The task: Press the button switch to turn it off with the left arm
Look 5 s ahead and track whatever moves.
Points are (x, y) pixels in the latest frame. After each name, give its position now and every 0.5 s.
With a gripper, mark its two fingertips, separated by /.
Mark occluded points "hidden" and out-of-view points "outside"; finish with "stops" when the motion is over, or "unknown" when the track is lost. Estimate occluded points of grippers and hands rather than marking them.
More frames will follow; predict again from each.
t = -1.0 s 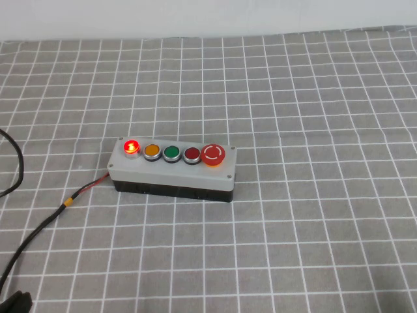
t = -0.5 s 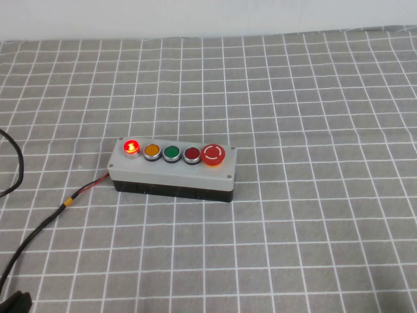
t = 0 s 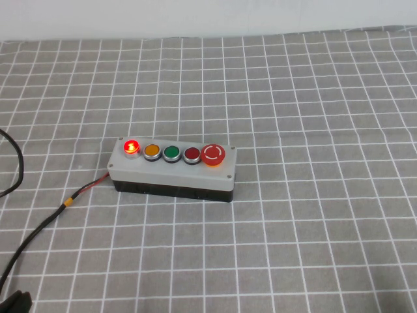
robot's left gripper: (23, 305)/(23, 305) (19, 273)/(19, 273) (43, 260)/(43, 260) (73, 168)/(73, 168) (123, 138)/(123, 138) (131, 151)/(131, 151) (133, 152)/(133, 152) (131, 148)/(131, 148) (129, 149)/(129, 149) (130, 151)/(130, 151) (117, 96)/(117, 96)

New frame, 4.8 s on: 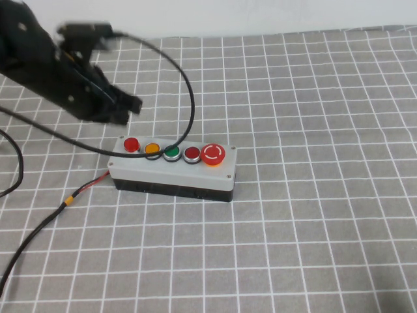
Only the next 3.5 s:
robot's left gripper: (125, 122)/(125, 122) (73, 118)/(73, 118) (12, 213)/(12, 213) (14, 234)/(14, 234) outside (11, 295)/(11, 295) (15, 303)/(15, 303) (15, 303)/(15, 303)

